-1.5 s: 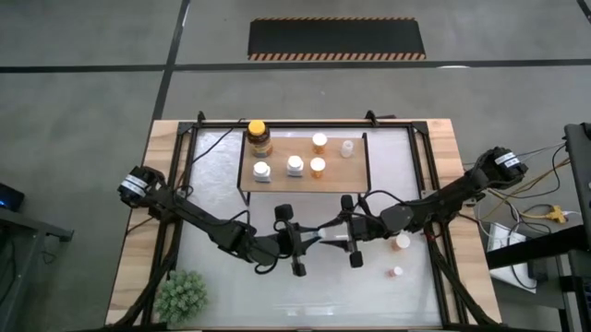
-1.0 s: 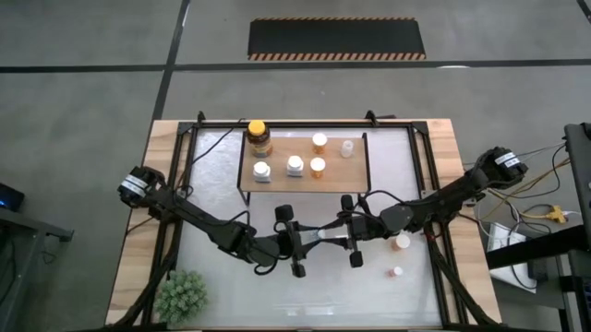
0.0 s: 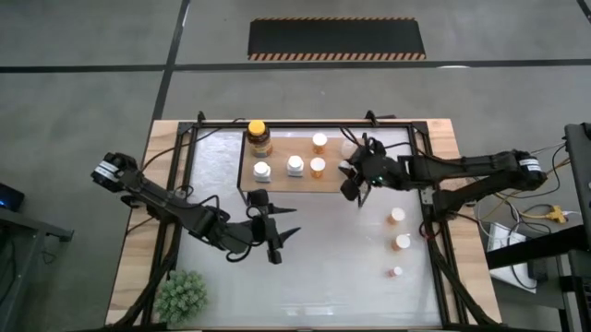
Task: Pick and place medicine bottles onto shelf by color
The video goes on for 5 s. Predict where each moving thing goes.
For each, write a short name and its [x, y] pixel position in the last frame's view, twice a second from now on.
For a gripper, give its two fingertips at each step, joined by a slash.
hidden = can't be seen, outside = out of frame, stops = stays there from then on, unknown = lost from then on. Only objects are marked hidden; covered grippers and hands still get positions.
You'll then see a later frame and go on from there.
amber pill bottle with white cap: [395, 217] [395, 217] [395, 217] [395, 217] hidden hidden hidden hidden hidden hidden [380, 241]
robot's right gripper: [340, 166]/[343, 162] [333, 164]/[337, 159] [333, 165]/[340, 157] [342, 175]/[349, 165] [379, 220]/[386, 211] [391, 224]/[405, 212] [390, 221]/[403, 209] [386, 220]/[396, 211] [382, 223]/[390, 215] [382, 227]/[390, 218] [374, 236]/[378, 225]

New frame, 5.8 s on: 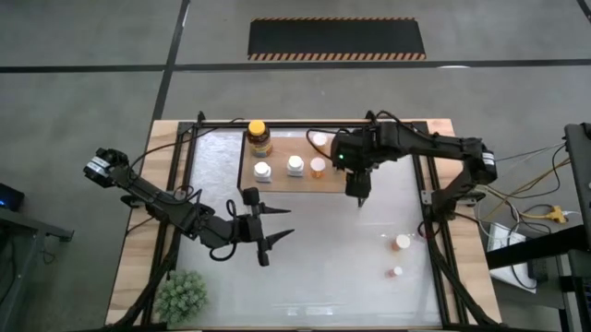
robot's right gripper: [349, 176]/[351, 164] [349, 176]/[350, 162] [353, 166]/[354, 156] [373, 217]/[373, 217] [398, 247]/[402, 242] [397, 250]/[409, 235] [396, 250]/[406, 237] [398, 249]/[405, 240] [379, 260]/[383, 248] [346, 232]/[346, 218] [329, 191]/[330, 178]

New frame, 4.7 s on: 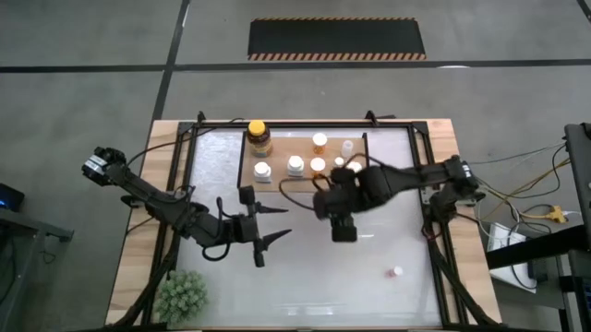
robot's right gripper: [333, 217]/[333, 202] [331, 185]/[332, 172] [333, 183]/[333, 170] [333, 185]/[333, 171] [332, 186]/[332, 170] [333, 185]/[333, 169] [335, 183]/[336, 166] [343, 225]/[345, 209] [392, 269]/[402, 256] [409, 282]/[420, 265] [407, 286]/[418, 269]

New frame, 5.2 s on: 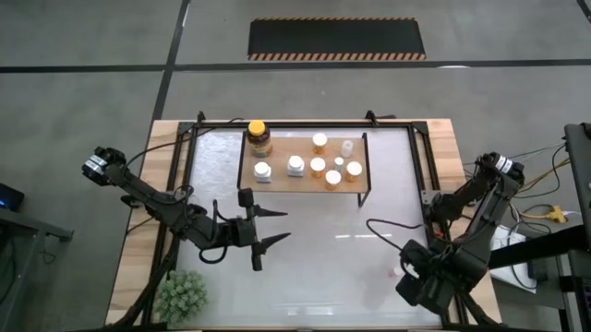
small pink bottle with white cap: [394, 272] [394, 272] [394, 272] [394, 272] hidden [366, 256] [344, 250] [336, 249] [328, 248] [325, 247] [324, 247]
robot's left gripper: [288, 215]/[291, 232] [288, 215]/[291, 232] [288, 215]/[291, 232] [288, 215]/[291, 232] [288, 215]/[291, 232] [288, 216]/[290, 233] [288, 217]/[290, 234] [291, 223]/[292, 241] [293, 227]/[295, 243] [293, 222]/[296, 249] [294, 224]/[296, 250]
robot's right gripper: [407, 284]/[420, 270] [399, 281]/[411, 268] [393, 281]/[402, 270] [393, 278]/[400, 270] [391, 278]/[395, 273] [360, 258]/[363, 251] [341, 253]/[342, 246] [332, 253]/[331, 245] [326, 252]/[325, 244] stops

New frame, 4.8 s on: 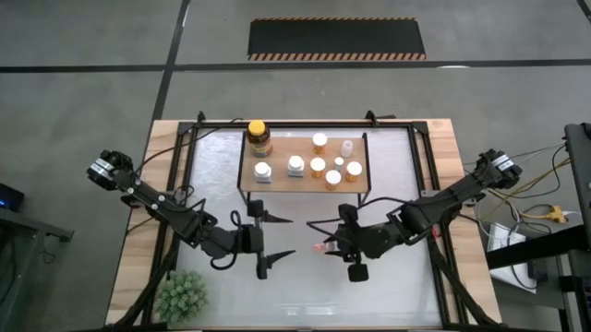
small pink bottle with white cap: [324, 247] [323, 246] [319, 244] [315, 242] [314, 241] [314, 238] [314, 237] [315, 234] [316, 219] [304, 148] [304, 138]
robot's left gripper: [293, 223]/[295, 250] [295, 225]/[297, 252] [298, 229]/[300, 255] [312, 228]/[315, 254] [313, 234]/[314, 246] [314, 236]/[314, 242] [314, 235]/[315, 241] [315, 234]/[316, 240] [302, 223]/[303, 238] [285, 201]/[287, 218] [279, 193]/[282, 209]
robot's right gripper: [325, 251]/[324, 243] [325, 251]/[324, 243] [323, 248]/[322, 240] [316, 245]/[315, 237] [317, 245]/[315, 236] [317, 248]/[314, 233] [320, 245]/[317, 228] [319, 240]/[318, 233] [320, 223]/[319, 215] [300, 153]/[301, 146] [302, 140]/[302, 135]

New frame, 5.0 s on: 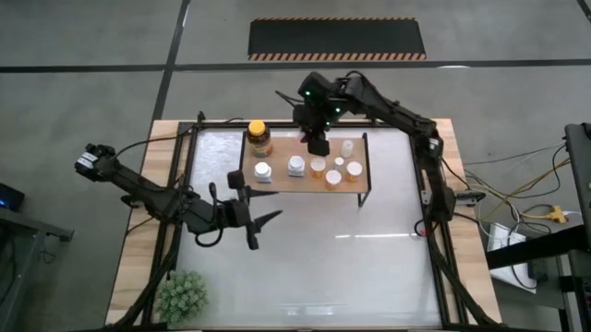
robot's left gripper: [279, 193]/[282, 209] [278, 191]/[282, 207] [278, 191]/[282, 207] [265, 201]/[268, 218] [242, 217]/[243, 230] [234, 218]/[234, 218] [228, 196]/[228, 196] [222, 187]/[223, 187] [224, 189]/[224, 189] [227, 191]/[227, 191] [230, 194]/[230, 194]
robot's right gripper: [302, 140]/[302, 135] [300, 147]/[300, 142] [301, 147]/[301, 139] [310, 152]/[309, 141] [339, 214]/[338, 205] [366, 227]/[365, 224] [380, 194]/[380, 194] [380, 188]/[380, 188] [372, 188]/[372, 188] stops

